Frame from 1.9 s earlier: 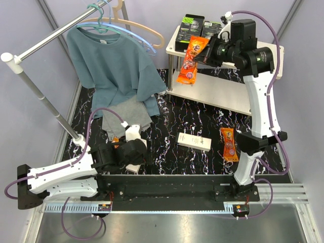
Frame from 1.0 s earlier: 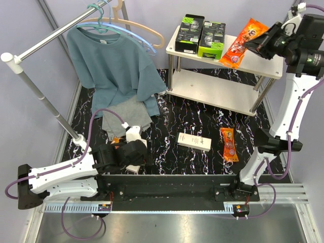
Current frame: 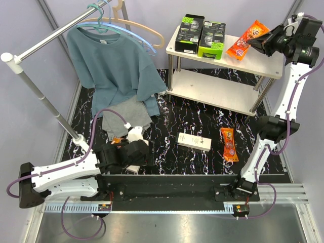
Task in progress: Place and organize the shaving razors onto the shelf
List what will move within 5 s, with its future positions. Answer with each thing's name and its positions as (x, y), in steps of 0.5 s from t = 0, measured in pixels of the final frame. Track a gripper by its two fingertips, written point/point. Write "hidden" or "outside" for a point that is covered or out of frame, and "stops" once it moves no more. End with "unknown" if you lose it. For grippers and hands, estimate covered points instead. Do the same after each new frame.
orange razor pack: (247, 40) (238, 44) (230, 48) stops
robot's right gripper: (248, 42)/(248, 42) (238, 47)/(238, 47) (228, 48)/(229, 51) (225, 46)/(227, 50) (224, 39)/(233, 51) (231, 38)/(243, 51) (227, 53)/(242, 63) (224, 107)/(239, 117) (221, 135)/(236, 146) (221, 137)/(235, 147) (220, 141)/(234, 149)

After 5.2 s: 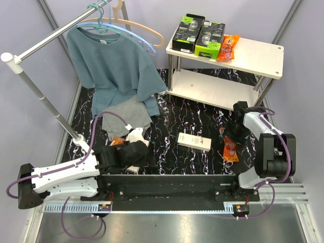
orange razor pack: (229, 145) (227, 143) (224, 141) (220, 136) (209, 116) (206, 95) (207, 71) (222, 58) (241, 52) (253, 50) (253, 48)
robot's right gripper: (221, 143)/(233, 149) (228, 145)/(228, 146) (228, 144)/(228, 144) (220, 138)/(220, 138) (209, 119)/(209, 119) (205, 97)/(205, 97) (206, 76)/(206, 76) (216, 61)/(216, 61) (241, 55)/(241, 55) (251, 53)/(251, 53) (252, 50)/(252, 50)

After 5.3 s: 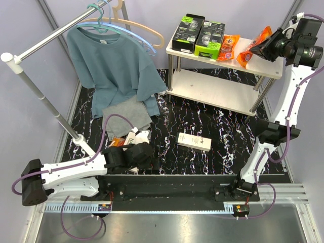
orange razor pack: (254, 47) (248, 52) (243, 53) stops
translucent orange razor pack: (113, 153) (113, 153) (113, 153) (113, 153) (113, 153) (113, 153) (113, 153) (113, 153) (113, 153) (115, 149) (116, 145)
robot's left gripper: (144, 162)/(162, 163) (144, 162)/(162, 163) (144, 162)/(162, 163) (144, 161)/(162, 162) (145, 153)/(163, 154) (118, 138)/(136, 133) (103, 150)/(118, 141) (108, 150)/(121, 142) (115, 146)/(119, 144) (119, 142)/(119, 142) (119, 141)/(119, 141)
robot's right gripper: (251, 50)/(251, 50) (244, 50)/(246, 53) (242, 46)/(250, 55) (246, 46)/(258, 56) (238, 63)/(253, 73) (227, 91)/(242, 100) (226, 93)/(241, 101) (225, 94)/(240, 102) (225, 96)/(240, 104) (225, 97)/(240, 105) (224, 98)/(239, 107)

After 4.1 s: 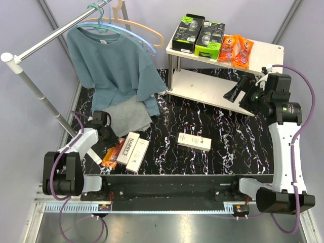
translucent orange razor pack: (113, 153) (115, 148) (116, 144) (119, 138) (127, 130) (141, 125) (153, 123) (158, 122) (161, 122) (162, 124) (165, 124)
robot's left gripper: (116, 145)/(118, 144) (119, 143)/(119, 143) (119, 139)/(119, 139) (121, 126)/(121, 126) (129, 119)/(129, 119) (145, 115)/(145, 114) (154, 112)/(154, 112) (159, 113)/(159, 113) (160, 112)/(160, 112) (160, 114)/(161, 112) (154, 122)/(164, 113)
robot's right gripper: (225, 96)/(240, 104) (225, 97)/(240, 106) (224, 98)/(239, 107) (225, 99)/(240, 107) (219, 103)/(234, 109) (193, 117)/(207, 121) (161, 127)/(175, 128) (153, 126)/(164, 127) (157, 129)/(160, 129) (158, 130)/(159, 130) (160, 129)/(161, 129)

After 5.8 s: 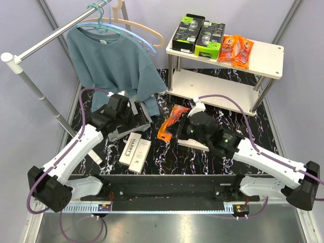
translucent orange razor pack: (172, 123) (179, 112) (185, 79) (210, 50) (245, 42) (258, 47) (268, 53) (269, 58) (266, 59) stops
robot's left gripper: (132, 128)/(148, 121) (125, 132)/(142, 127) (124, 135)/(142, 130) (125, 140)/(142, 135) (126, 140)/(143, 135) (126, 140)/(143, 136) (126, 140)/(143, 136) stops
robot's right gripper: (168, 129)/(169, 129) (174, 122)/(175, 122) (179, 86)/(180, 86) (199, 48)/(200, 49) (238, 46)/(239, 47) (262, 51)/(263, 52) (266, 55)/(267, 56) (267, 60)/(268, 61) (264, 61)/(265, 62) (260, 57)/(264, 64) (265, 54)/(273, 66)

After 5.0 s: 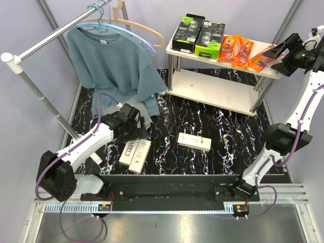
white razor box: (194, 142) (194, 142) (194, 142) (194, 142) (194, 142) (194, 142) (194, 142) (194, 142) (193, 142) (185, 142) (181, 144)
robot's left gripper: (128, 141)/(145, 138) (129, 142)/(146, 139) (129, 143)/(146, 140) (130, 142)/(147, 140) (130, 143)/(148, 140) (130, 141)/(148, 138) (130, 141)/(148, 138) (139, 144)/(156, 142) (151, 145)/(168, 144) stops
robot's right gripper: (264, 54)/(272, 66) (270, 49)/(279, 62) (271, 44)/(278, 56) (261, 40)/(268, 52) (268, 42)/(278, 56) (263, 64)/(275, 78) (248, 92)/(259, 104) (211, 126)/(223, 135) (201, 136)/(213, 145) (189, 140)/(202, 147) (182, 149)/(196, 153)

